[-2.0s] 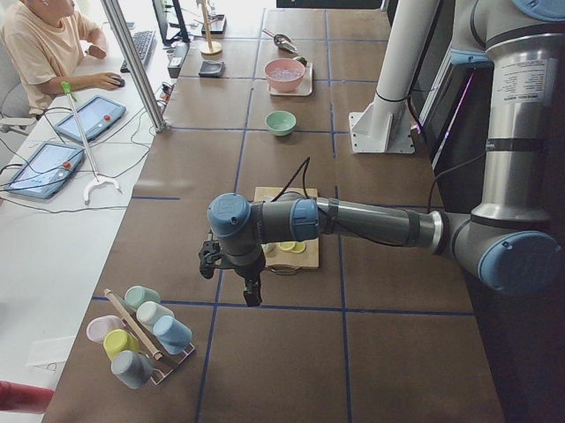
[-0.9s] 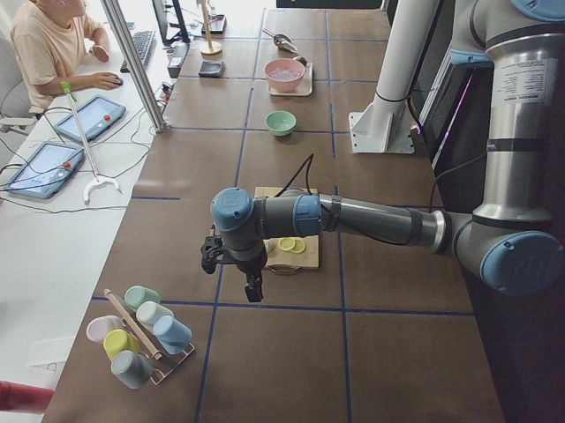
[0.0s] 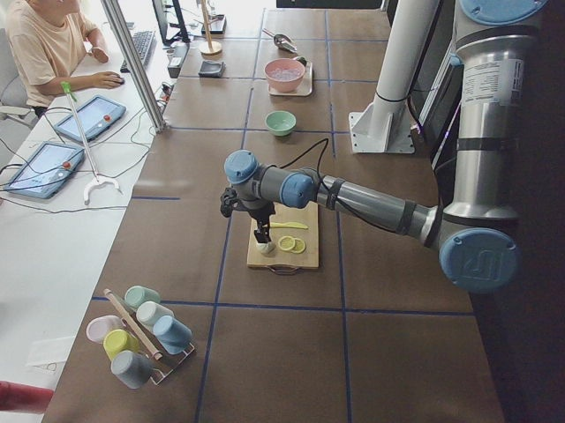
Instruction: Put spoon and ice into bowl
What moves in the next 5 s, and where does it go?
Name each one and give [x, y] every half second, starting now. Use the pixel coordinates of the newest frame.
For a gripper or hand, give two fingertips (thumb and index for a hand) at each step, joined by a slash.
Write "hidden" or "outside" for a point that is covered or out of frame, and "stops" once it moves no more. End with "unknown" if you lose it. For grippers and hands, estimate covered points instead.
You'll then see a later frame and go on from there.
white spoon: hidden hidden [282, 201] [282, 201] [281, 193] [280, 181] [286, 137] [288, 122] [288, 122] [287, 122] hidden
human hand on the right: [91, 52]/[95, 56] [90, 52]/[95, 56] [90, 53]/[94, 56] [117, 39]/[125, 39] [127, 34]/[136, 32] [133, 31]/[142, 28] [132, 36]/[140, 34] stops
robot's left gripper: [272, 218]/[277, 196] [284, 206]/[289, 187] [284, 208]/[289, 191] [284, 208]/[289, 194] [286, 204]/[287, 201] [282, 180]/[283, 177] [290, 134]/[290, 131] [295, 118]/[294, 116] [296, 118]/[296, 114] [291, 119]/[288, 104] [285, 125]/[282, 107]
robot's right gripper: [296, 6]/outside [296, 6]/[296, 0] [296, 6]/[296, 0] [296, 6]/[296, 0] [296, 6]/[296, 0] [296, 6]/[296, 0] [296, 6]/[296, 0] [296, 6]/[296, 0] [296, 6]/[296, 0] [296, 7]/[296, 1] [287, 16]/[290, 12]

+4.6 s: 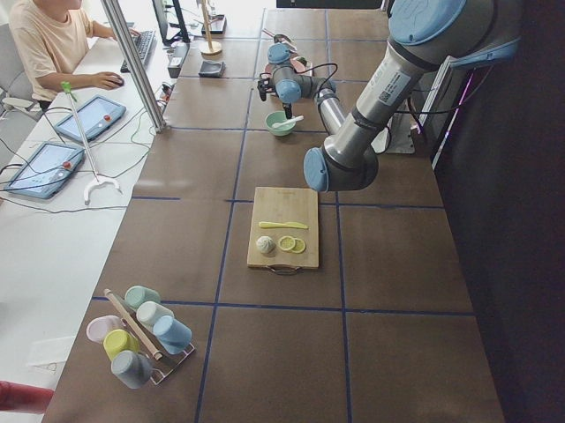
clear ice cube: hidden hidden [286, 74] [286, 74] [286, 74] [286, 74] [286, 74] [286, 74] [281, 72] [284, 86] hidden
robot's left gripper: [289, 119]/[286, 103] [284, 129]/[280, 111] [279, 152]/[279, 132] [278, 176]/[280, 156] [278, 178]/[280, 158] [278, 178]/[280, 158] [278, 177]/[281, 157] [278, 177]/[281, 157] [278, 177]/[281, 157] [280, 182]/[282, 161] [280, 182]/[282, 161]
robot's right gripper: [295, 7]/[295, 3] [285, 21]/[288, 16] [280, 43]/[284, 38] [283, 61]/[287, 55] [287, 72]/[290, 64] [288, 76]/[290, 68] [288, 76]/[289, 72] [287, 74]/[287, 71] [281, 73]/[282, 71] [284, 98]/[286, 95] [282, 114]/[283, 112]

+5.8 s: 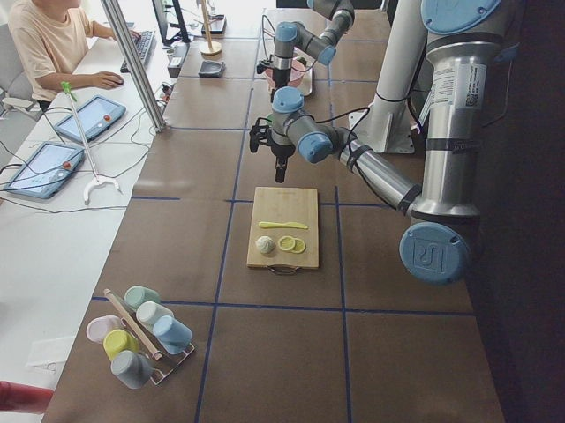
robot's left gripper: [280, 182]/[282, 161] [281, 200]/[285, 179] [269, 237]/[278, 214] [262, 274]/[272, 246] [270, 288]/[275, 257] [272, 301]/[276, 268] [267, 312]/[270, 280] stops
robot's right gripper: [275, 109]/[280, 102] [279, 69]/[283, 61] [288, 31]/[288, 24] [296, 10]/[293, 4] [299, 3]/outside [298, 3]/outside [298, 3]/outside [298, 3]/outside [298, 4]/outside [294, 4]/outside [293, 4]/outside

